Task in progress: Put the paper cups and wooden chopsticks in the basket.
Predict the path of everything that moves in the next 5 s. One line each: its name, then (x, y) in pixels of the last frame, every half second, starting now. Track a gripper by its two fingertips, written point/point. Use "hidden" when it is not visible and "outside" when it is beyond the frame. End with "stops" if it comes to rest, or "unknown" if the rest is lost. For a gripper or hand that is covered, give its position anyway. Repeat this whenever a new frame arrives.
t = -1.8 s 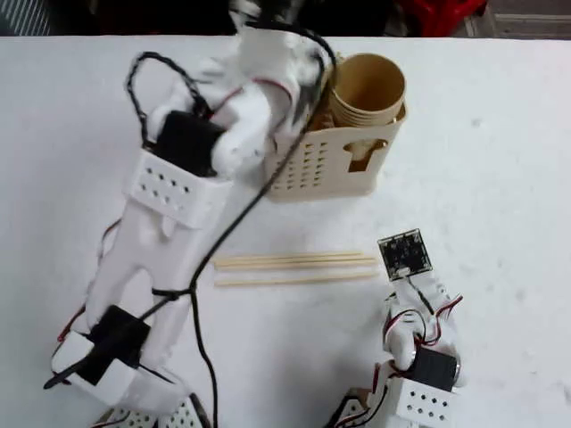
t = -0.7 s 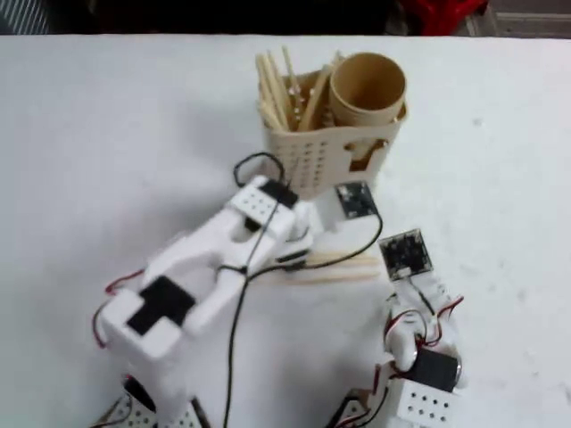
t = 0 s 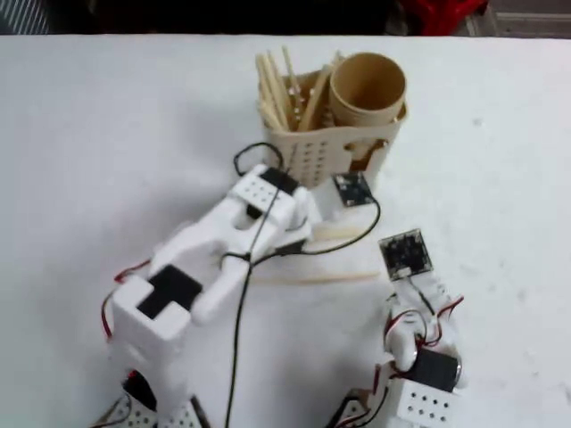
wooden chopstick: (286, 235) (286, 230) (286, 224) (286, 218) (285, 219) (285, 228) (284, 228) (297, 141) (291, 52) (294, 64) (302, 106)
left gripper: (295, 231)/(298, 245) (289, 224)/(294, 243) (299, 216)/(302, 232) (305, 210)/(309, 225) (309, 212)/(312, 222) (305, 223)/(307, 230) (295, 223)/(298, 230) (303, 124)/(309, 130) (300, 7)/(312, 9) (293, 9)/(309, 11) (289, 73)/(313, 78)

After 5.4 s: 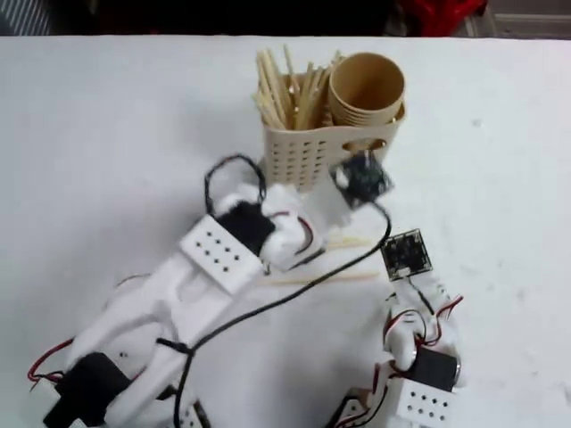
wooden chopstick: (289, 248) (289, 248) (289, 248) (289, 248) (289, 251) (288, 250) (288, 250) (289, 251) (297, 197) (307, 129) (296, 56)
wooden chopstick: (291, 251) (291, 251) (291, 251) (291, 251) (292, 262) stops
left gripper: (308, 213)/(318, 232) (311, 249)/(316, 270) (308, 236)/(313, 256) (307, 231)/(311, 250) (305, 239)/(309, 256) (306, 241)/(309, 255) (306, 244)/(309, 255) (308, 245)/(309, 253) (312, 188)/(315, 195) (317, 116)/(322, 122) (304, 20)/(313, 22)

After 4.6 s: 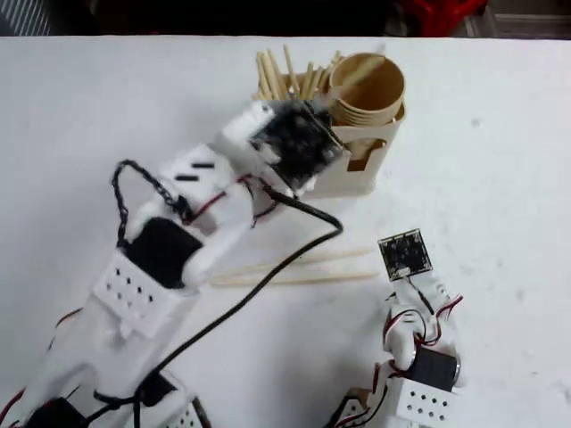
wooden chopstick: (309, 116) (293, 41) (290, 51) (290, 51) hidden (321, 138) stops
wooden chopstick: (292, 262) (292, 262) (292, 262) (292, 262) (292, 262) (292, 262) (292, 262) (291, 255) (290, 248) (295, 223) (292, 129)
left gripper: (319, 102)/(324, 108) (300, 0)/(310, 0) (294, 0)/(305, 0) (297, 12)/(308, 14) (307, 75)/(325, 86) (308, 182)/(320, 200) (304, 244)/(310, 265) (309, 244)/(313, 260) (314, 239)/(316, 249) (314, 212)/(318, 220) (300, 108)/(308, 113)

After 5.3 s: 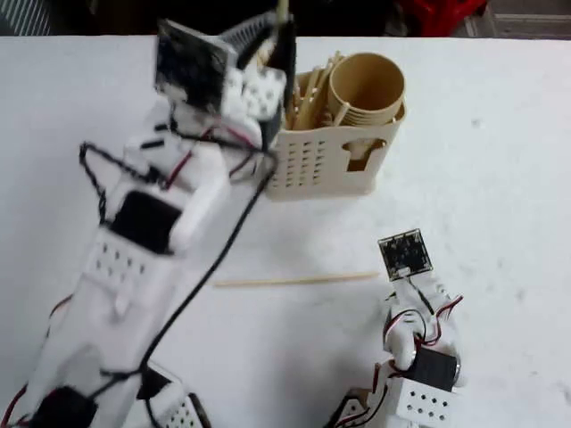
wooden chopstick: (276, 46) (281, 51) (281, 51) (303, 108) stops
wooden chopstick: (296, 280) (296, 280) (296, 280) (296, 280) (296, 280) (296, 289) (295, 290) (295, 284) (289, 266) (287, 225) (301, 164)
left gripper: (277, 12)/(289, 14) (285, 0)/(295, 0) (285, 0)/(297, 0) (279, 36)/(303, 41) (304, 219)/(309, 238) (310, 269)/(310, 287) (307, 275)/(308, 294) (310, 274)/(312, 290) (310, 257)/(313, 266) (301, 214)/(305, 221) (304, 155)/(310, 161)

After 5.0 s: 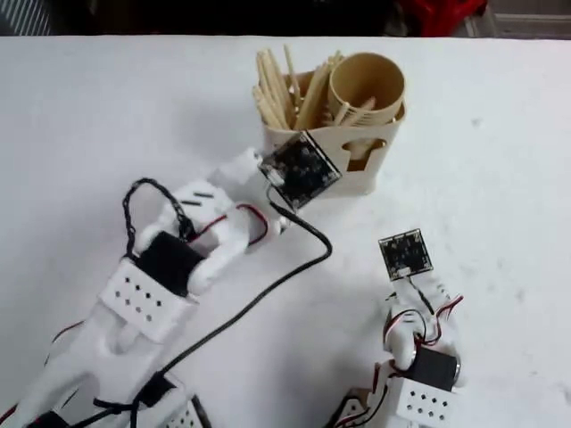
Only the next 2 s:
wooden chopstick: (301, 164) (313, 37) (313, 72) (314, 108) (314, 136)
left gripper: (304, 155)/(310, 161) (337, 0)/(348, 0) (315, 21)/(327, 21) (292, 41)/(307, 43) (274, 58)/(290, 60)

